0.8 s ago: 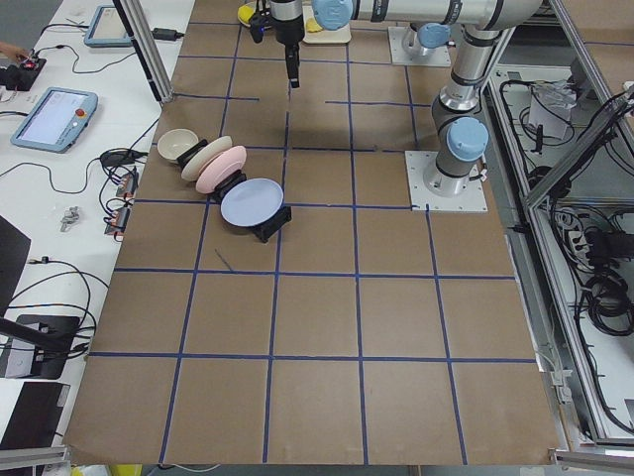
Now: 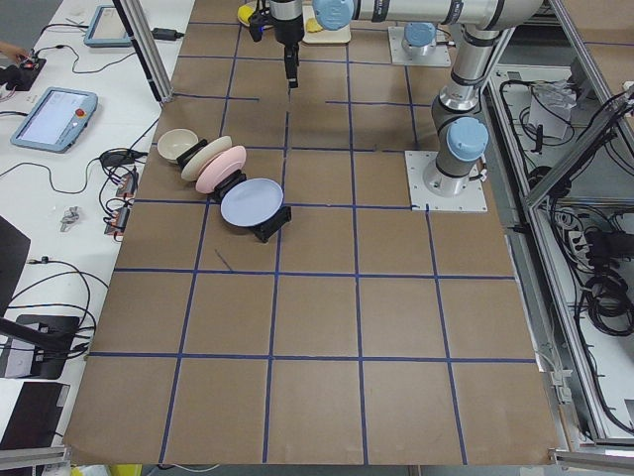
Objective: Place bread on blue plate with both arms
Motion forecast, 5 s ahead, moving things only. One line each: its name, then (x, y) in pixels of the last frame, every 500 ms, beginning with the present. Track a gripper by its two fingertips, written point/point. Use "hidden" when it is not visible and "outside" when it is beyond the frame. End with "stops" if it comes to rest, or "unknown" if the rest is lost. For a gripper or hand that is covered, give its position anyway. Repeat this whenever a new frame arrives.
blue plate: (252, 202) (252, 202) (252, 202) (252, 202) hidden hidden hidden (262, 191) (273, 167) (290, 124) (286, 97)
yellow bread: (322, 23) (322, 23) (322, 23) (322, 23) (322, 19) (322, 15) (322, 11) (320, 11) (316, 8) stops
left gripper: (293, 87)/(292, 83) (273, 134)/(271, 127) (253, 181)/(251, 172) (233, 228)/(230, 216) (233, 233)/(230, 222) (234, 233)/(232, 223) (236, 233)/(234, 225) (237, 220)/(235, 215) (254, 188)/(252, 184) (273, 138)/(271, 134) (271, 108)/(270, 104)
right gripper: outside outside outside (318, 25)/(318, 19) (317, 21)/(317, 15) (316, 16)/(316, 11) (315, 12)/(315, 7) (313, 13)/(313, 8) (308, 9)/(308, 4) stops

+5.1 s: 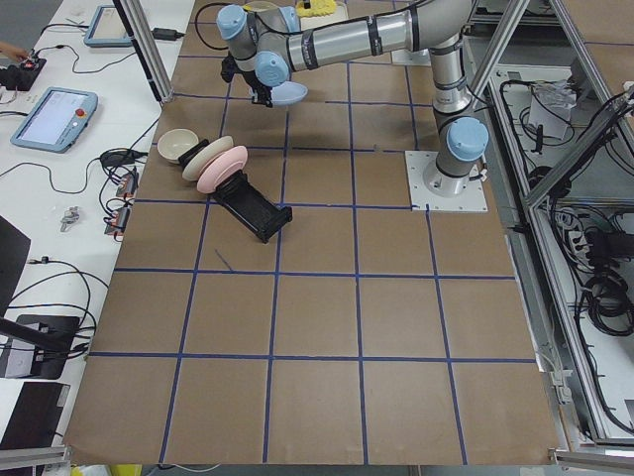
yellow bread: (316, 8) hidden hidden hidden hidden (290, 88) (287, 89) stops
left gripper: (270, 104)/(269, 100) (269, 105)/(268, 101) (268, 106)/(266, 102) (271, 102)/(269, 97) (277, 91)/(276, 86) (283, 83)/(282, 78) (286, 84)/(286, 79) (289, 85)/(289, 80) stops
right gripper: (307, 9)/(307, 4) outside outside outside outside (283, 88)/(283, 82) (279, 85)/(279, 79) (276, 81)/(276, 75) (274, 78)/(273, 72) outside outside

